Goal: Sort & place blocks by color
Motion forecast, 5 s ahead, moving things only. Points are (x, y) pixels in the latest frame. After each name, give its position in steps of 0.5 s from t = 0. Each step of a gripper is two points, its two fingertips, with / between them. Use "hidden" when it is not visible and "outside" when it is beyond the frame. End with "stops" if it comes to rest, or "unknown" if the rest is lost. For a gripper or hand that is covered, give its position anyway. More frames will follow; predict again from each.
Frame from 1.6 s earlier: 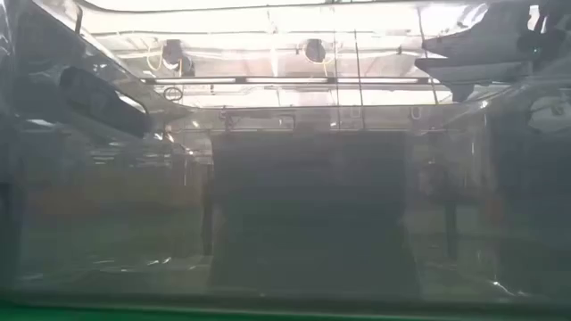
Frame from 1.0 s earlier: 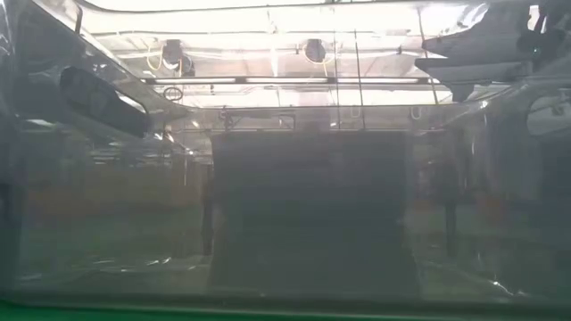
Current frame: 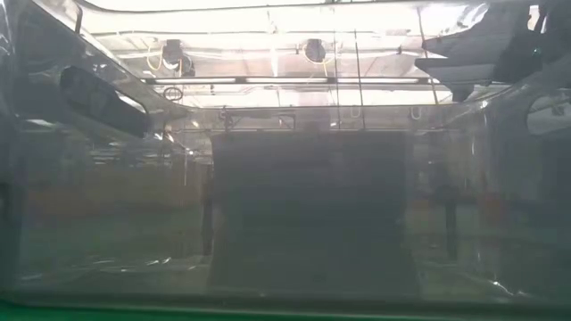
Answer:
robot's left gripper: (157, 133)/(156, 123) (157, 133)/(156, 123) (157, 133)/(156, 123) (157, 133)/(156, 123) (155, 136)/(158, 120) (163, 102)/(162, 79) (165, 54)/(158, 28) (173, 55)/(167, 28) (157, 69)/(152, 35) (160, 62)/(155, 38) (158, 61)/(152, 40)

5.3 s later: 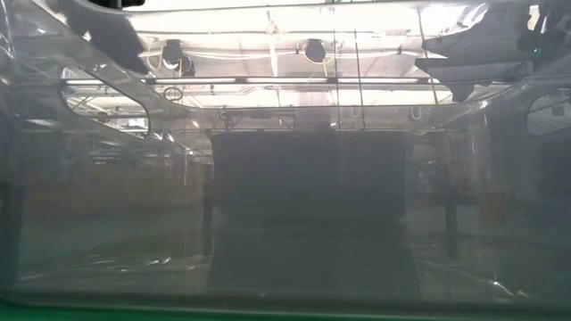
robot's left gripper: (148, 74)/(142, 53) (119, 122)/(96, 117) (122, 149)/(101, 150) (123, 173)/(109, 177) (115, 192)/(111, 202) (114, 205)/(113, 216) (107, 209)/(109, 214) (143, 188)/(146, 190) (191, 128)/(194, 130) (187, 101)/(193, 101) (163, 147)/(172, 147)

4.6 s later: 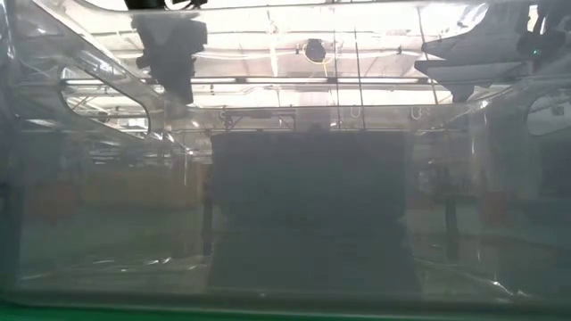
robot's left gripper: (185, 102)/(191, 102) (160, 156)/(170, 156) (149, 179)/(160, 179) (148, 180)/(163, 179) (195, 106)/(202, 93) (188, 16)/outside (159, 21)/outside (75, 123)/(60, 114) (72, 160)/(54, 163) (70, 183)/(54, 190) (54, 188)/(37, 190)

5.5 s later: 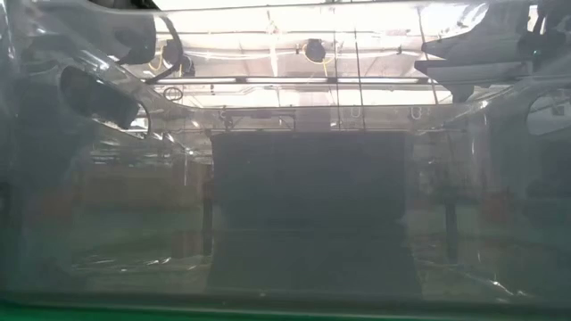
red block: hidden hidden hidden hidden (215, 95) (233, 113) (247, 128) hidden hidden hidden hidden
robot's left gripper: (48, 196)/(28, 198) (51, 214)/(33, 219) (47, 216)/(44, 217) (103, 188)/(101, 188) (220, 109)/(221, 107) (266, 82)/(268, 80) (263, 135)/(266, 134) (254, 169)/(257, 169) (253, 169)/(258, 168) (259, 142)/(265, 140) (175, 99)/(178, 94)

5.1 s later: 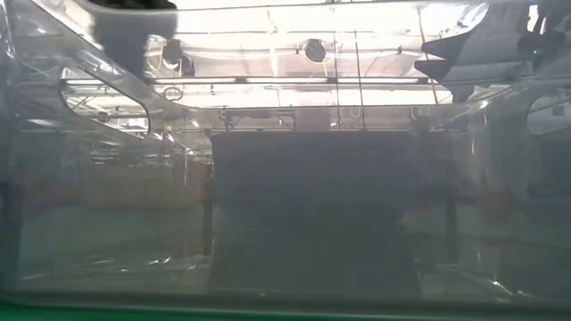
robot's left gripper: (146, 98)/(148, 94) (20, 108)/(15, 106) outside (11, 176)/outside (15, 200)/outside (31, 216)/(26, 220) (60, 210)/(59, 212) (174, 136)/(176, 134) (295, 32)/(299, 23) (325, 97)/(334, 86) (319, 129)/(331, 118)

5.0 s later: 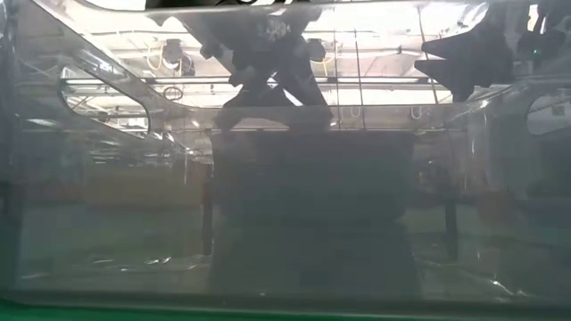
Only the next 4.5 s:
robot's left gripper: (319, 129)/(331, 118) (303, 143)/(318, 132) (294, 65)/(305, 47) (135, 71)/(152, 54) outside outside outside outside outside outside

